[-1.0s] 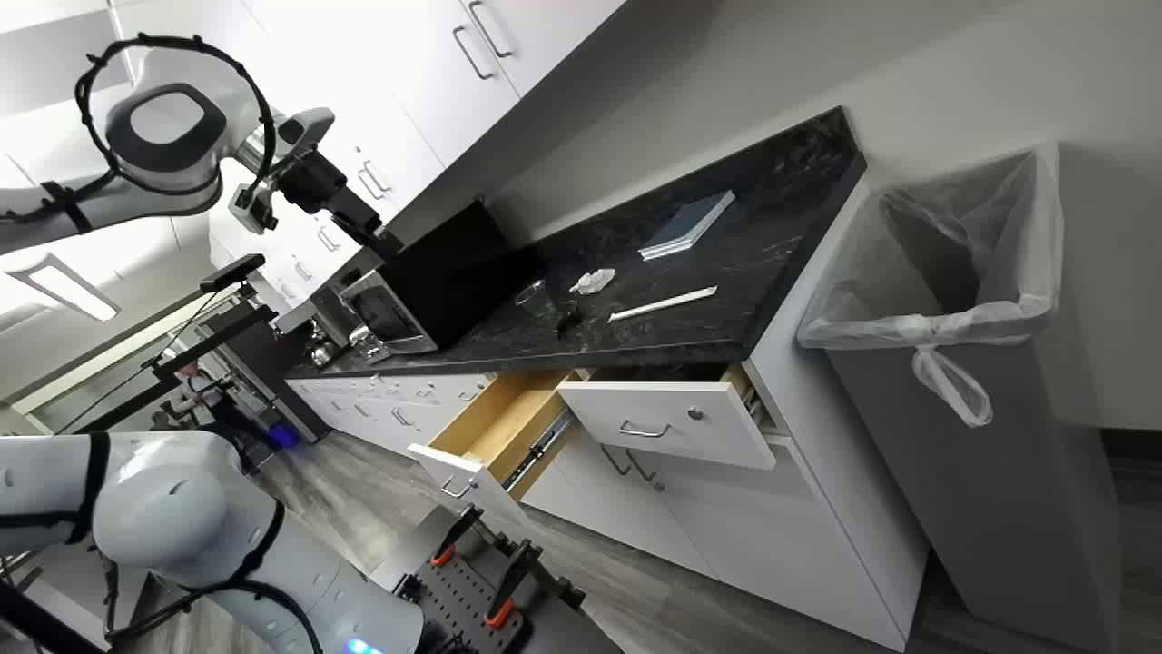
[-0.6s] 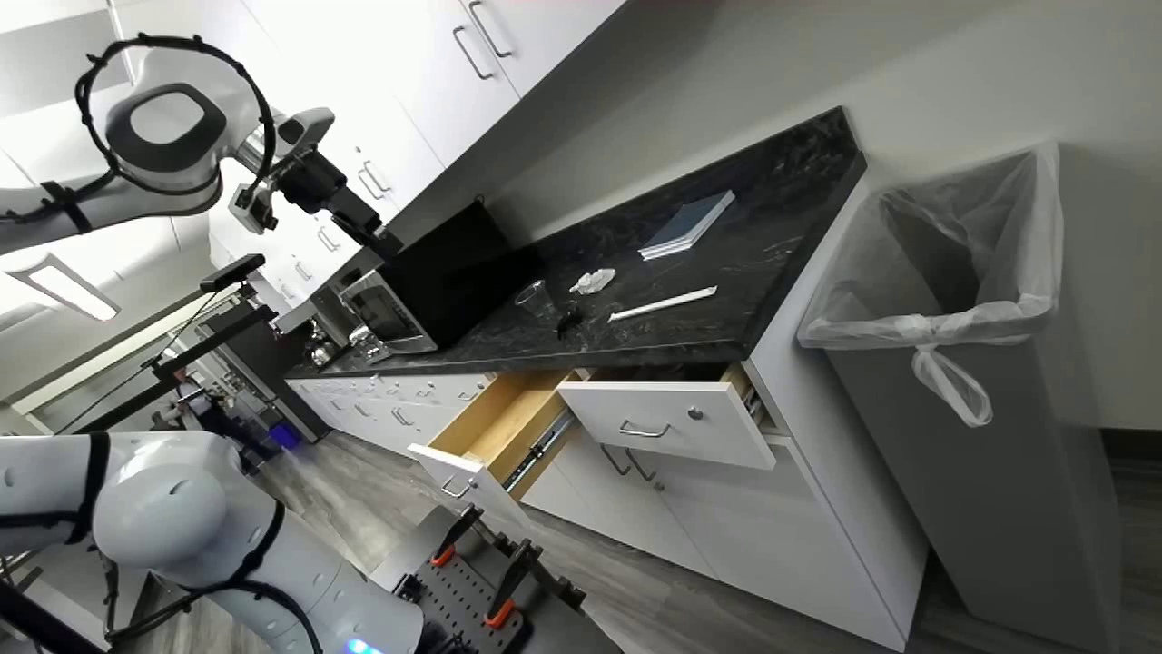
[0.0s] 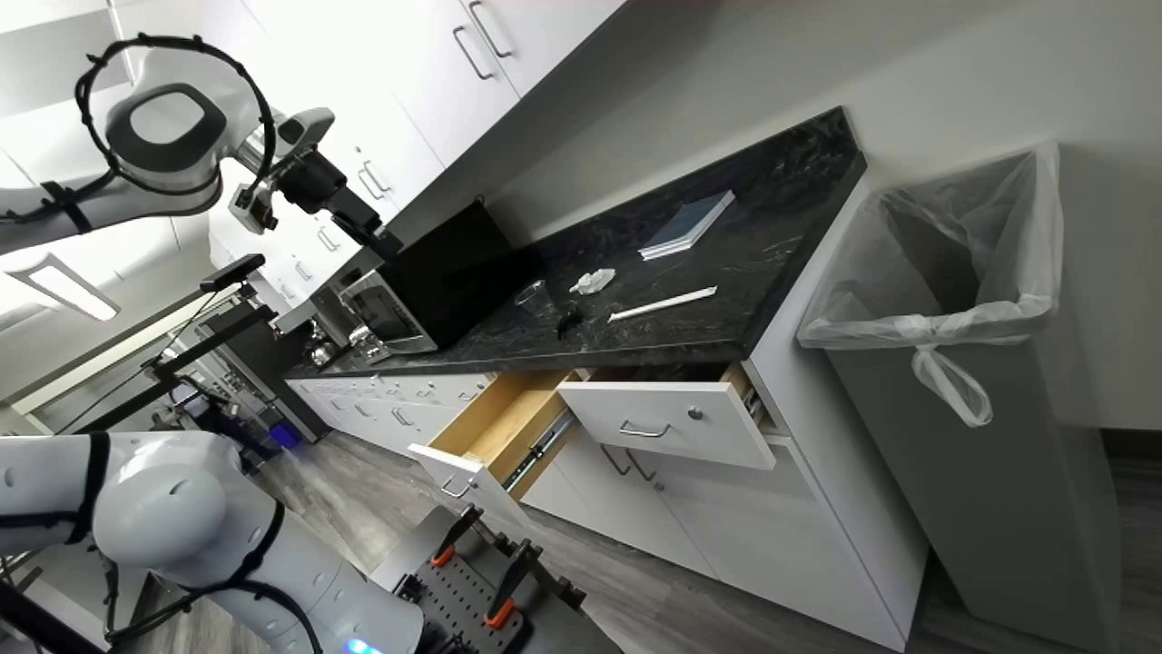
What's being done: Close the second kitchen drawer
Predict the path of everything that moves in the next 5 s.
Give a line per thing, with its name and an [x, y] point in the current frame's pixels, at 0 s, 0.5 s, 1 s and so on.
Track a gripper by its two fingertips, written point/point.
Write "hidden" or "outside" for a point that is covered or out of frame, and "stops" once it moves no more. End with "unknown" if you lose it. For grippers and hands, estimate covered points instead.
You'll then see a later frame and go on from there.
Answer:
gripper: [401, 249]/[393, 257] [399, 248]/[391, 258] [384, 244]/[372, 260] [341, 280]/[323, 306] [335, 304]/[314, 332] [328, 325]/[306, 358] [338, 375]/[319, 414] [344, 382]/[325, 422] [343, 408]/[334, 451] [362, 436]/[358, 480] [357, 421]/[363, 461]

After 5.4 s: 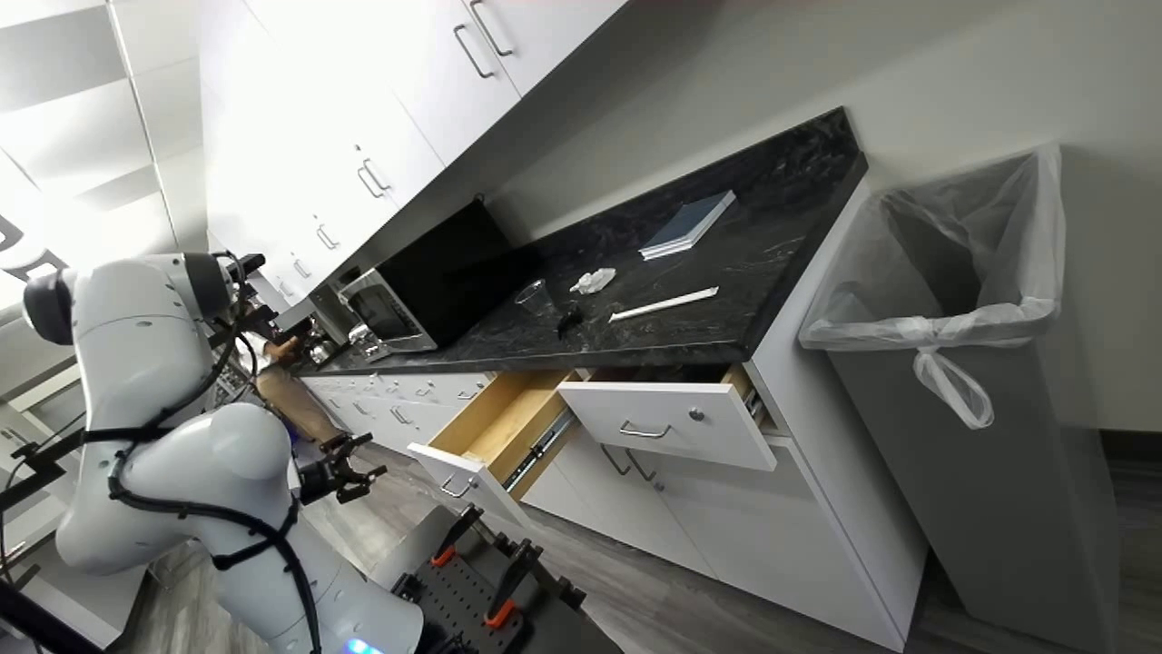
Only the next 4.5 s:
wooden drawer with white front: [507, 440] [507, 440] [507, 440] [507, 440] [507, 440] [509, 437] [515, 428] [526, 414] [543, 397] [553, 388]
gripper: [373, 439]/[386, 469] [391, 460]/[402, 486] [402, 470]/[407, 481] [412, 475]/[412, 475] [417, 473]/[417, 473] [436, 465]/[436, 465] [445, 454]/[445, 454] [470, 424]/[470, 425] [496, 398]/[496, 398] [506, 383]/[507, 383]

